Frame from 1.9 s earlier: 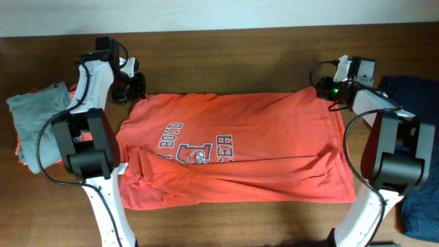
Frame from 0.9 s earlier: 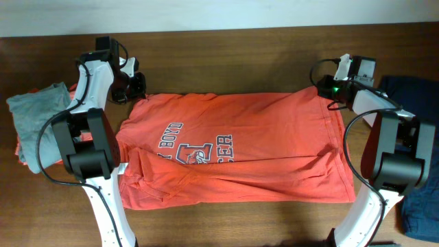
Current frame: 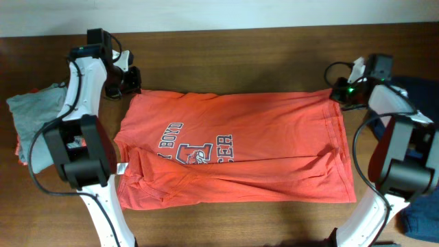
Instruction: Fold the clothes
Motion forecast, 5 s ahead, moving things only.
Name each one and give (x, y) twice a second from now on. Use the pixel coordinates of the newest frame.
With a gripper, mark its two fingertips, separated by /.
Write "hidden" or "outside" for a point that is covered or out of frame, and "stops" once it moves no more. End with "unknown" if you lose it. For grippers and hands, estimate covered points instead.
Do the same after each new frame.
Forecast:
orange t-shirt: (235, 148) (234, 150) (234, 161) (234, 164) (235, 167) stops
robot's left gripper: (140, 91)/(140, 91) (137, 102)/(137, 102) (123, 119)/(123, 119) (123, 130)/(123, 130) (128, 153)/(128, 153) (130, 163)/(130, 163) (130, 163)/(130, 163) (123, 167)/(135, 163) (122, 142)/(136, 137) (124, 134)/(139, 128) (119, 141)/(135, 135)
robot's right gripper: (332, 93)/(332, 93) (338, 106)/(338, 106) (357, 127)/(357, 128) (358, 134)/(358, 134) (357, 145)/(357, 145) (350, 164)/(350, 164) (351, 176)/(351, 177) (347, 176)/(357, 179) (347, 167)/(360, 172) (346, 158)/(359, 164) (346, 158)/(359, 163)

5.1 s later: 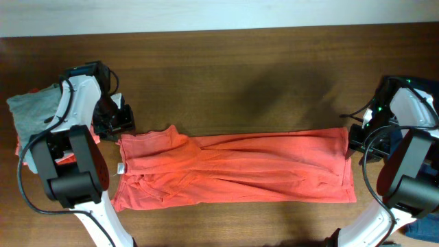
robot's left gripper: (119, 140)/(135, 135) (132, 139)/(133, 139) (130, 130)/(132, 129) (147, 127)/(147, 127) (201, 136)/(201, 136) (224, 161)/(224, 161) (221, 159)/(226, 165) (209, 142)/(212, 144) (172, 147)/(181, 149) (147, 137)/(161, 137) (147, 142)/(161, 141)

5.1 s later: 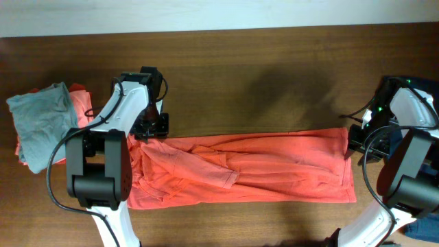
robot's left gripper: (148, 142)/(161, 141) (153, 141)/(153, 141) (147, 135)/(155, 136) (146, 132)/(156, 136) (146, 135)/(154, 140) (146, 134)/(155, 140) (148, 142)/(148, 143) (137, 146)/(137, 146) (129, 155)/(135, 157) (144, 129)/(160, 132) (156, 140)/(170, 146)

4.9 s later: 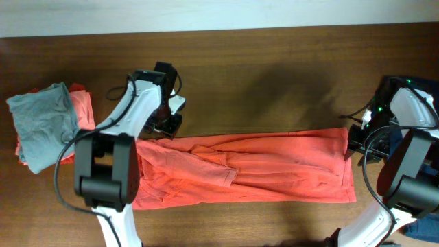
robot's left gripper: (157, 132)/(172, 138) (156, 152)/(161, 154) (151, 149)/(168, 155) (166, 150)/(177, 149) (162, 150)/(176, 147) (168, 151)/(169, 151) (160, 154)/(160, 154) (150, 172)/(150, 172) (138, 192)/(151, 191) (141, 167)/(156, 166) (163, 148)/(168, 148)
robot's right gripper: (345, 159)/(358, 164) (339, 156)/(351, 161) (333, 153)/(345, 157) stops

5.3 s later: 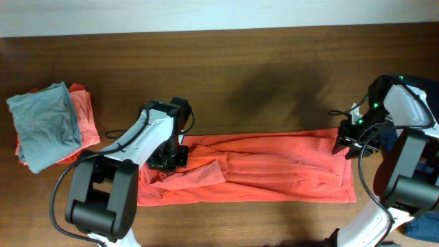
robot's left gripper: (170, 173)/(170, 173) (164, 159)/(164, 159) (169, 159)/(173, 159) (145, 146)/(153, 145) (134, 156)/(141, 155) (121, 177)/(128, 175) (114, 178)/(130, 173) (110, 166)/(127, 159) (107, 160)/(127, 150) stops
robot's right gripper: (333, 153)/(345, 158) (333, 150)/(345, 155) (333, 151)/(345, 155) (333, 154)/(345, 158) (332, 156)/(344, 160) (332, 155)/(344, 160) (331, 155)/(344, 160) (328, 153)/(347, 159) (331, 149)/(353, 158) (326, 163)/(344, 173) (331, 168)/(331, 168)

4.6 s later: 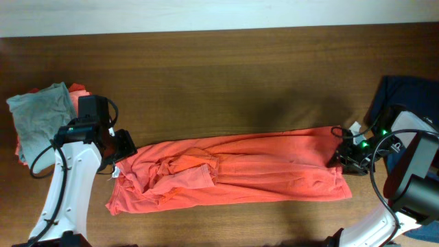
orange t-shirt: (234, 170) (234, 170) (241, 167) (219, 169) (215, 171) stops
robot's right gripper: (328, 166)/(338, 171) (333, 165)/(333, 165) (340, 146)/(340, 146) (275, 152)/(275, 152) (244, 166)/(255, 162) (245, 157)/(261, 151) (263, 148)/(279, 144) (259, 151)/(264, 150) (225, 146)/(239, 140) (236, 145)/(254, 139) (261, 143)/(270, 140)

